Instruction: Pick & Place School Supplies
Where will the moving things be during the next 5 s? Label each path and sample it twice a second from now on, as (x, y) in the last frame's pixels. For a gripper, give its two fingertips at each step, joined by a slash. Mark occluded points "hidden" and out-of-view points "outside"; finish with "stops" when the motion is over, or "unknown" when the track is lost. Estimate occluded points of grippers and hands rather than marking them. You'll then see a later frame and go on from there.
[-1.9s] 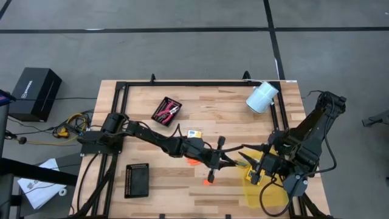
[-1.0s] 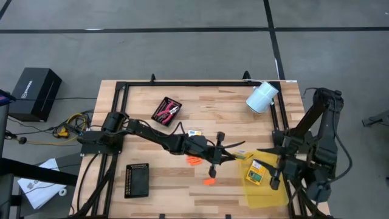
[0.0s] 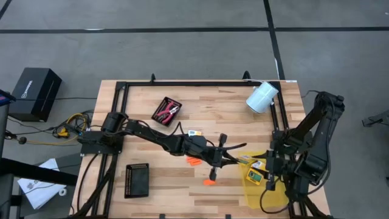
yellow crayon box: (246, 160) (247, 161) (249, 162) (259, 166) (259, 171) (263, 174) hidden hidden hidden hidden hidden
robot's left gripper: (239, 163)/(239, 163) (240, 165)/(240, 165) (240, 163)/(239, 164) (239, 157)/(237, 164) (238, 159)/(236, 166) (234, 164)/(232, 171) (211, 161)/(211, 167) (188, 145)/(188, 151) stops
robot's right gripper: (250, 166)/(252, 157) (247, 161)/(248, 156) (249, 162)/(249, 161) (266, 169)/(266, 168) (270, 175)/(271, 170) (265, 180)/(268, 170) (240, 177)/(242, 169) (228, 173)/(229, 164) stops

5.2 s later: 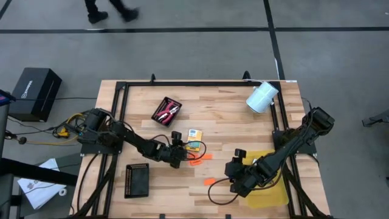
yellow crayon box: (194, 140) (194, 137) (195, 134) (196, 134) (199, 141) hidden (222, 153) (223, 156) (224, 156) (234, 155) (248, 158)
robot's left gripper: (187, 143)/(187, 148) (189, 143)/(189, 148) (194, 145)/(194, 148) (195, 142)/(195, 142) (204, 146)/(204, 146) (213, 147)/(213, 147) (216, 152)/(216, 152) (217, 154)/(217, 154) (219, 154)/(219, 154) (218, 154)/(218, 154) (215, 144)/(215, 148)
robot's right gripper: (225, 173)/(226, 165) (225, 173)/(226, 165) (224, 174)/(225, 167) (224, 175)/(225, 167) (223, 170)/(224, 162) (229, 165)/(231, 157) (227, 162)/(230, 153) (226, 161)/(228, 152) (223, 158)/(225, 151) (226, 155)/(226, 154) (254, 165)/(254, 164)

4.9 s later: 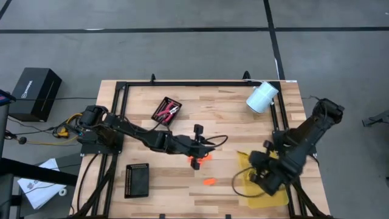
yellow crayon box: (246, 156) (255, 166) (252, 170) stops
robot's left gripper: (215, 145)/(215, 148) (216, 145)/(215, 150) (216, 144)/(215, 148) (204, 150)/(204, 154) (198, 147)/(198, 152) (194, 151)/(193, 158) (195, 155)/(193, 163) (201, 154)/(200, 161) (199, 153)/(199, 155) (200, 149)/(200, 150) (193, 148)/(193, 149)
robot's right gripper: (250, 160)/(250, 159) (259, 173)/(260, 171) (257, 178)/(262, 170) (246, 182)/(248, 174) (227, 169)/(229, 162) (226, 170)/(228, 163) (226, 171)/(228, 164) stops

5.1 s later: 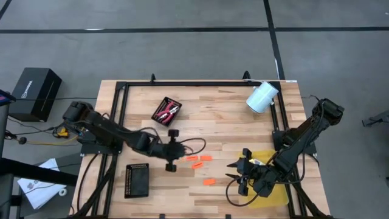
robot's left gripper: (186, 150)/(186, 151) (165, 162)/(165, 163) (151, 172)/(151, 173) (148, 174)/(148, 175) (142, 178)/(142, 179) (138, 175)/(139, 176) (139, 172)/(139, 180) (159, 165)/(159, 171) (180, 156)/(180, 157) (198, 148)/(198, 149) (196, 141)/(196, 141)
robot's right gripper: (226, 174)/(227, 167) (225, 175)/(226, 167) (225, 175)/(226, 167) (225, 175)/(226, 167) (225, 176)/(226, 168) (225, 176)/(226, 168) (223, 174)/(225, 166) (224, 173)/(225, 166) (222, 170)/(223, 163) (222, 170)/(222, 163) (220, 168)/(221, 160)

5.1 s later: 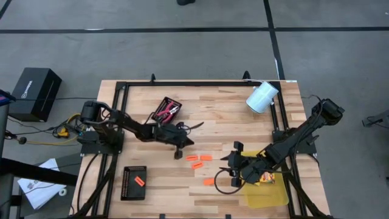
robot's left gripper: (194, 144)/(194, 144) (192, 151)/(192, 151) (192, 153)/(192, 154) (192, 154)/(192, 154) (191, 156)/(191, 156) (191, 156)/(191, 156) (190, 154)/(190, 154) (190, 147)/(190, 147) (192, 142)/(192, 144) (189, 147)/(190, 152) (190, 149)/(191, 154)

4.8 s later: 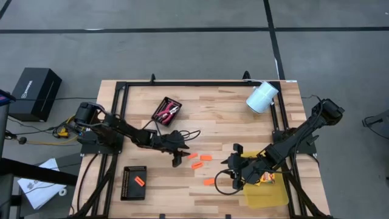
orange eraser: (192, 156) (192, 156) (192, 156) (192, 155) (187, 156) (166, 160) (149, 177) (138, 186) (133, 187) stops
robot's left gripper: (189, 149)/(190, 154) (190, 151)/(191, 156) (191, 153)/(193, 158) (192, 156)/(192, 157) (191, 154)/(191, 155) (165, 162)/(165, 163) (149, 180)/(148, 181) (137, 187)/(136, 188) (136, 186)/(132, 191) (148, 171)/(145, 178) (164, 147)/(163, 152)
robot's right gripper: (221, 171)/(221, 164) (221, 171)/(221, 164) (221, 173)/(221, 165) (221, 173)/(221, 165) (221, 173)/(221, 165) (221, 173)/(221, 165) (221, 172)/(221, 165) (219, 170)/(221, 164) (216, 172)/(217, 166) (210, 165)/(211, 158) (203, 154)/(203, 153)

